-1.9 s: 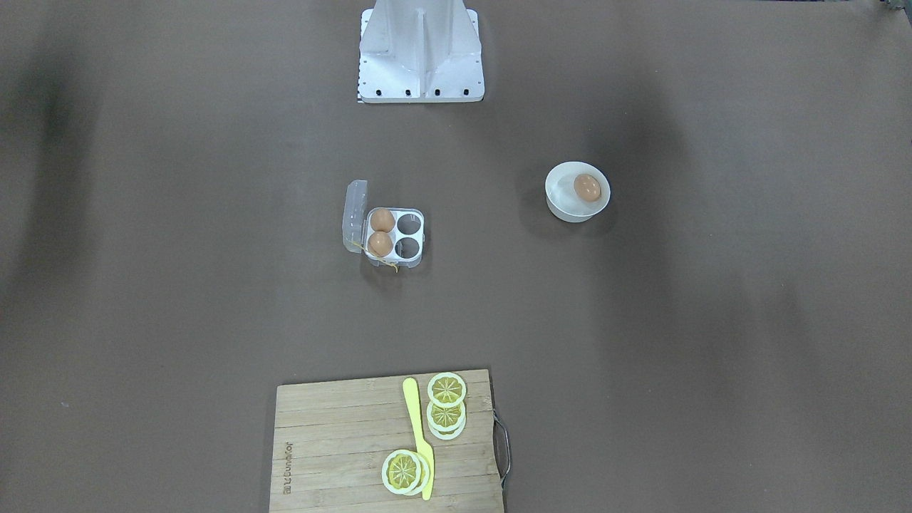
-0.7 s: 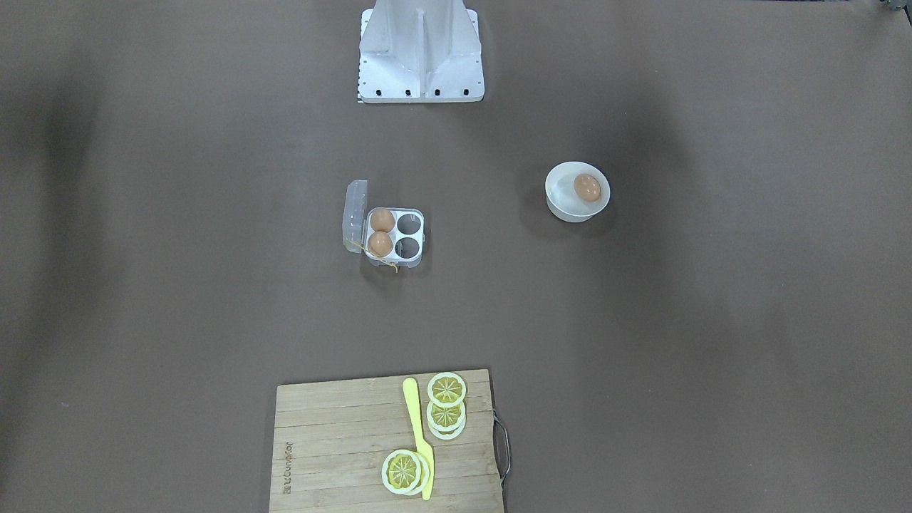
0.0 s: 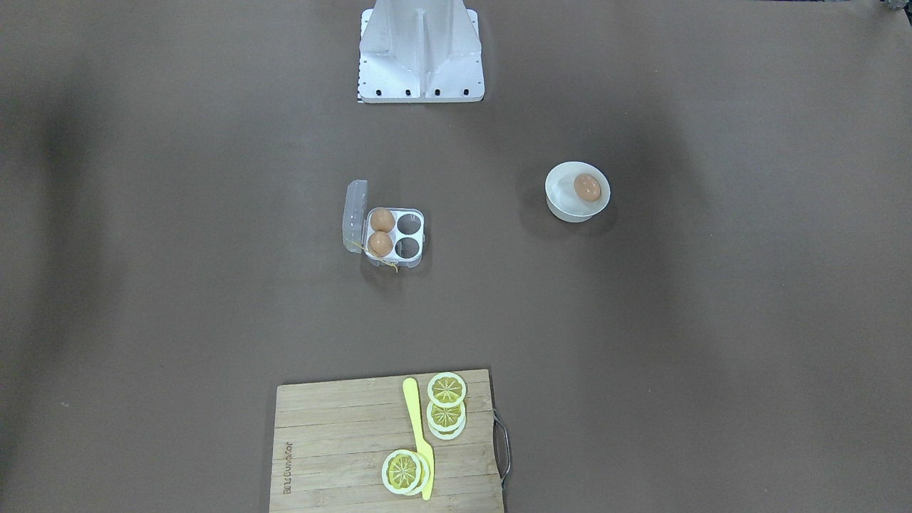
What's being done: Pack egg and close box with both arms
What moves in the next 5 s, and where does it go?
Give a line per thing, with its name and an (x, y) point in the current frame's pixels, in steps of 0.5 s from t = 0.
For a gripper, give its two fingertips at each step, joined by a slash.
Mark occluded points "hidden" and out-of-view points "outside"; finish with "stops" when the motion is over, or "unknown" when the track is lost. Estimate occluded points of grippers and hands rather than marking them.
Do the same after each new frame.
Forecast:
robot's left gripper: outside outside/(905, 196) (837, 224)/(784, 202) (731, 198)/(685, 193) (649, 191)/(607, 197) (607, 180)/(567, 189) (593, 177)/(559, 186) (597, 181)/(562, 190) (594, 186)/(560, 195) stops
robot's right gripper: outside outside (41, 183)/outside (120, 187)/(54, 196) (134, 189)/(69, 199) stops

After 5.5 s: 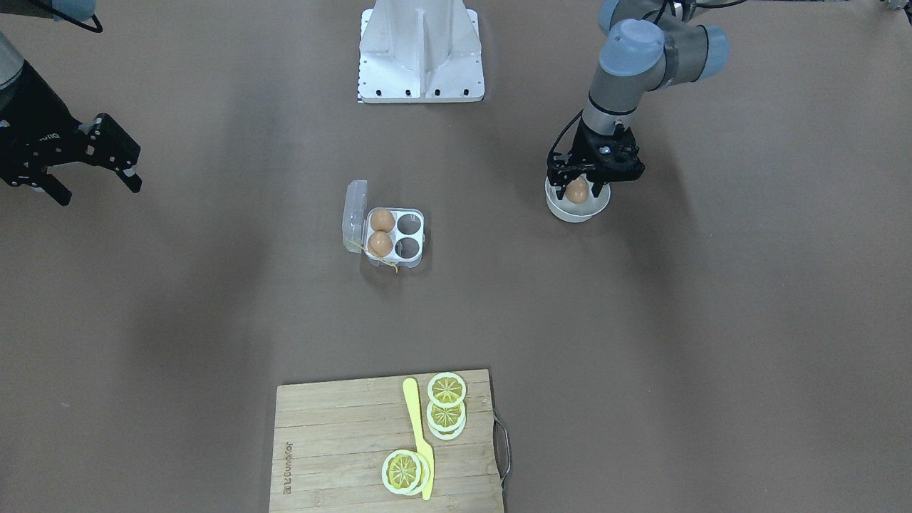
brown egg: (576, 190) (580, 192) (584, 195) (542, 197) (500, 213) (460, 229) (425, 240) (414, 229) (402, 218) (398, 212) (401, 210)
robot's left gripper: (592, 196)/(560, 197) (585, 196)/(563, 197) (598, 203)/(575, 202) (558, 209)/(532, 202) (492, 218)/(466, 204) (459, 241)/(434, 225) (430, 252)/(408, 236) (411, 237)/(391, 221) (407, 227)/(387, 211) (406, 225)/(387, 209) (403, 221)/(384, 204)

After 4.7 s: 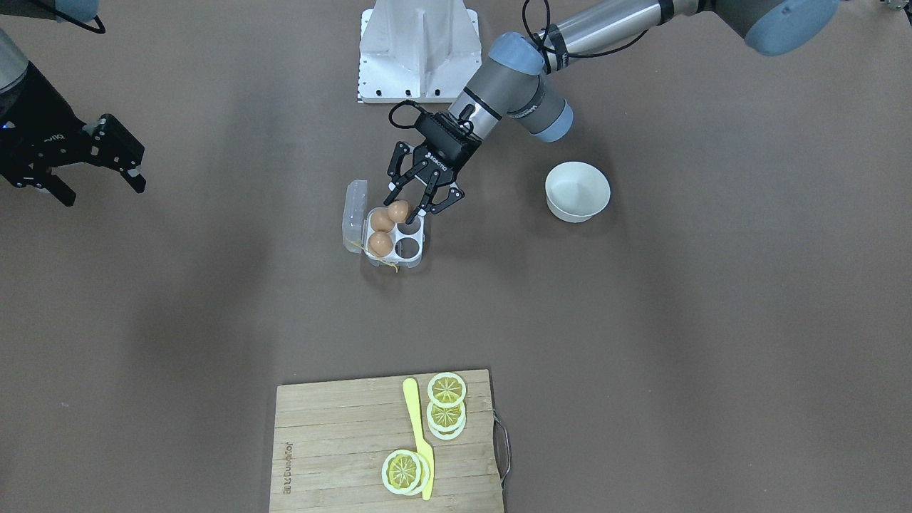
robot's left gripper: (405, 224)/(386, 207) (403, 220)/(383, 203) (405, 220)/(380, 197) (396, 209)/(371, 185) (425, 222)/(393, 194) (546, 254)/(494, 226) (730, 266)/(673, 243) outside/(852, 243) outside/(882, 236) outside/(886, 226) outside
robot's right gripper: (141, 190)/(76, 201) (141, 189)/(76, 201) (142, 188)/(77, 200) (142, 188)/(78, 199) (167, 187)/(104, 199) (245, 188)/(191, 196) (295, 193)/(281, 195) (334, 179)/(334, 179) (375, 192)/(375, 192) (396, 188)/(396, 188) (351, 210)/(351, 210)

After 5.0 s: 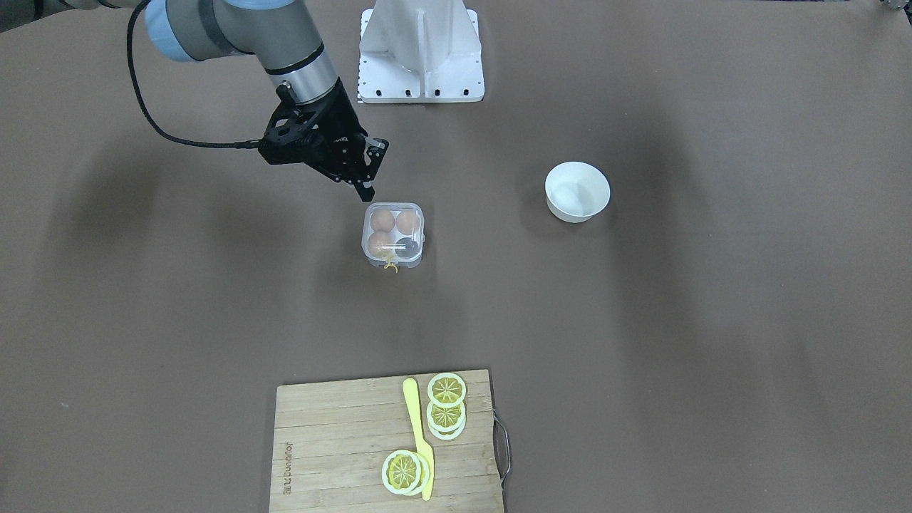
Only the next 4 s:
robot's right gripper: (355, 208)/(355, 208) (281, 233)/(243, 235) (72, 263)/outside outside outside outside outside outside outside

